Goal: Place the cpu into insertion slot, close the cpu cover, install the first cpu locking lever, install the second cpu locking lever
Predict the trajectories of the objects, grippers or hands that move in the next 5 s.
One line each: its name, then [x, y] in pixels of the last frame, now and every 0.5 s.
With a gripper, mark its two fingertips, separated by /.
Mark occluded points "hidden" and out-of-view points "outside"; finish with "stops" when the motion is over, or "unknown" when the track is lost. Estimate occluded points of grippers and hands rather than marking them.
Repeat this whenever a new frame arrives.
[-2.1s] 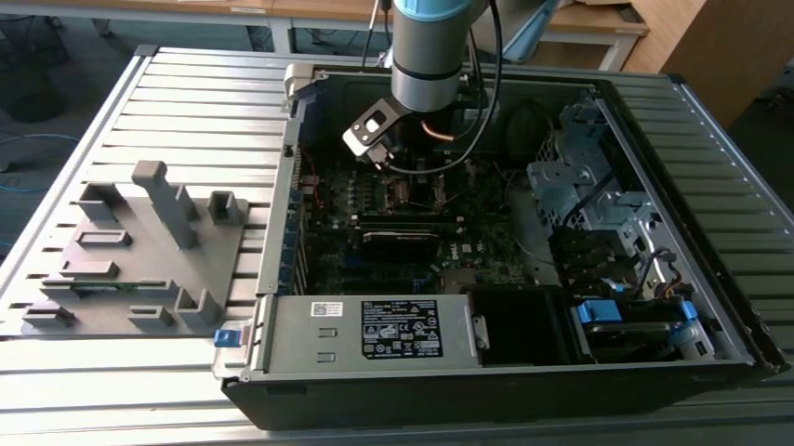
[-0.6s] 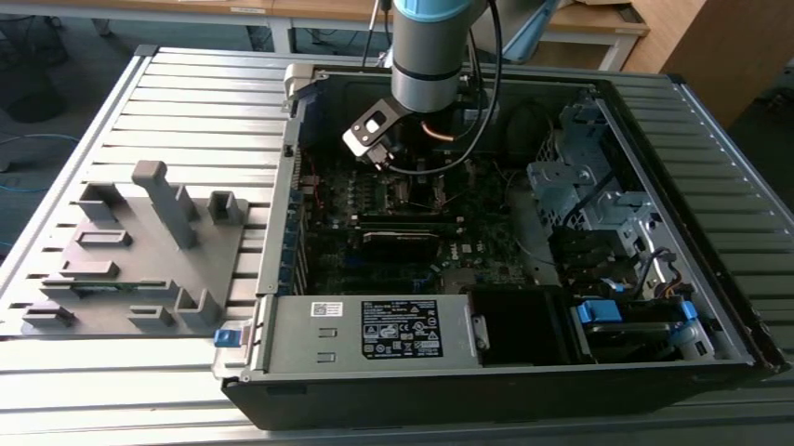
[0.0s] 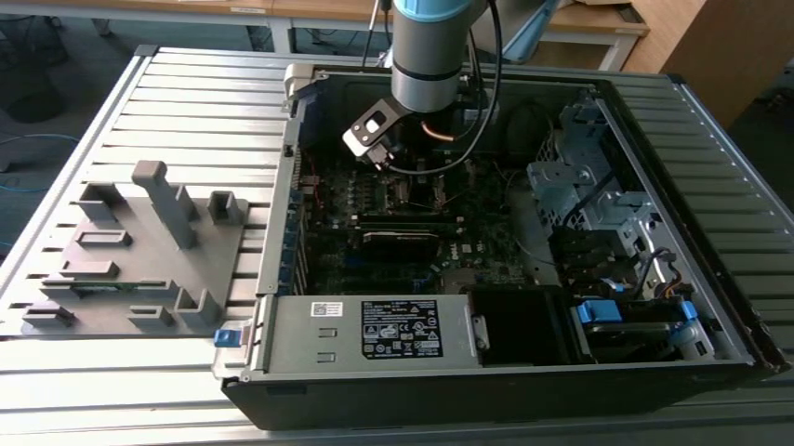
gripper: [416, 207]/[414, 184] [417, 207]/[414, 184] [417, 209]/[414, 180] [417, 208]/[414, 179] [418, 204]/[415, 174] [418, 200]/[416, 170] [418, 199]/[416, 170] [418, 198]/[416, 172] [418, 194]/[416, 178] [417, 189]/[417, 184] [417, 186]/[417, 186]

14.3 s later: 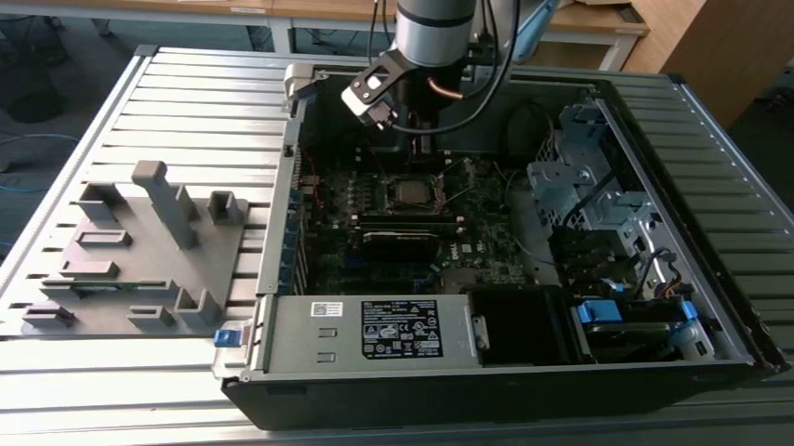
gripper: [418, 171]/[418, 170] [418, 169]/[418, 169] [418, 167]/[418, 167] [419, 165]/[419, 165] [419, 164]/[419, 164] [419, 162]/[419, 162] [420, 162]/[420, 162] [427, 162]/[427, 162] [435, 162]/[435, 162] stops

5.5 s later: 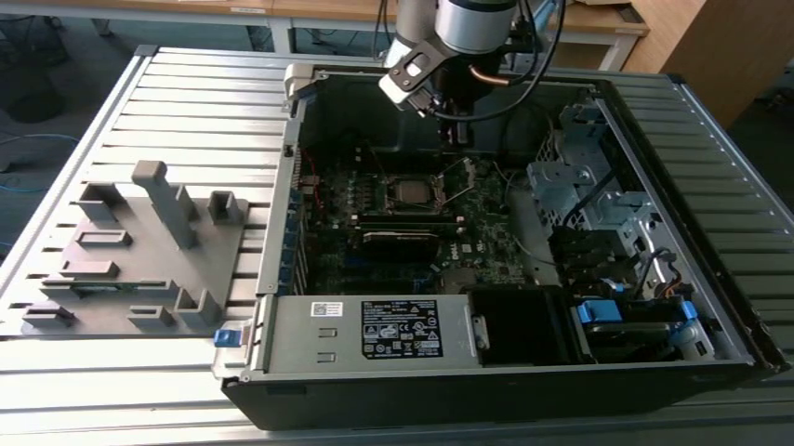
gripper: [446, 162]/[446, 162] [452, 162]/[452, 162] [457, 162]/[457, 162] [458, 162]/[458, 162] [458, 162]/[458, 162] [461, 162]/[461, 162] [465, 162]/[465, 162] [469, 162]/[469, 162] [476, 162]/[476, 162] [483, 162]/[483, 162] [487, 163]/[487, 162]

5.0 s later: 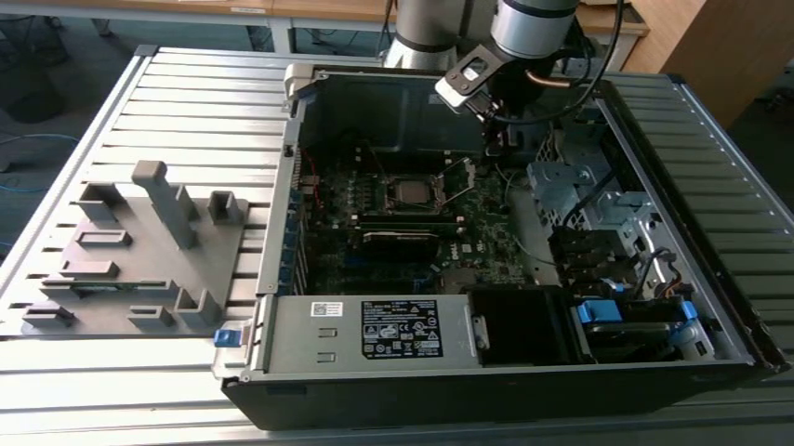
metal CPU socket cover: [455, 181] [455, 181] [455, 181] [455, 181] [455, 180] [454, 180] [452, 179] [446, 177] [439, 176] [417, 189] [413, 192]
gripper: [487, 163]/[487, 162] [487, 165]/[487, 165] [486, 168]/[486, 168] [485, 171]/[485, 171] [485, 173]/[485, 173] [485, 173]/[485, 173] [478, 173]/[478, 173] [468, 173]/[468, 173] [456, 173]/[456, 173] [446, 173]/[446, 172] [446, 173]/[446, 173]

